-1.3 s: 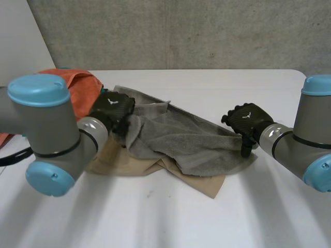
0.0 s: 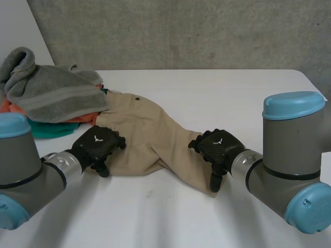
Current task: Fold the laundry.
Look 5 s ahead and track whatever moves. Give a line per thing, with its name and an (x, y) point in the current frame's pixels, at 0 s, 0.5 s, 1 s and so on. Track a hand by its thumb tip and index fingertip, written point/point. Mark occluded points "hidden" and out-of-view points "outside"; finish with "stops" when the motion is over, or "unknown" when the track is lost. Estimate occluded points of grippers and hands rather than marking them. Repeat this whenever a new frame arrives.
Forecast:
khaki shorts: (150, 142) (148, 125) (156, 125) (175, 160) (174, 157) (183, 144) (192, 131) (193, 128) (194, 142) (191, 171) (190, 174)
left robot hand: (104, 174)/(124, 146) (132, 110)/(144, 86) (169, 88)/(188, 50) (145, 172)/(167, 128) (127, 199)/(143, 172) (123, 146)/(134, 128) (119, 100)/(126, 88) (124, 136)/(133, 122) (123, 192)/(137, 176) (133, 162)/(154, 128) (143, 136)/(158, 115)
right robot hand: (215, 189)/(190, 146) (231, 168)/(213, 123) (251, 142)/(235, 97) (248, 154)/(225, 118) (242, 167)/(226, 151) (252, 129)/(241, 119) (261, 101)/(252, 91) (253, 129)/(245, 119) (257, 172)/(247, 163) (264, 190)/(253, 184) (260, 186)/(251, 179)

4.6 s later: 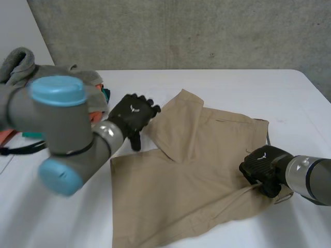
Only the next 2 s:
khaki shorts: (190, 174) (190, 174) (189, 169) (188, 162) (189, 157)
left robot hand: (137, 148)/(159, 110) (145, 133)/(158, 117) (124, 138)/(140, 106) (115, 183)/(136, 140) (121, 247)/(144, 202)
right robot hand: (263, 190)/(253, 183) (260, 185)/(250, 178) (255, 184)/(245, 175) (255, 174)/(246, 164) (260, 160)/(253, 150)

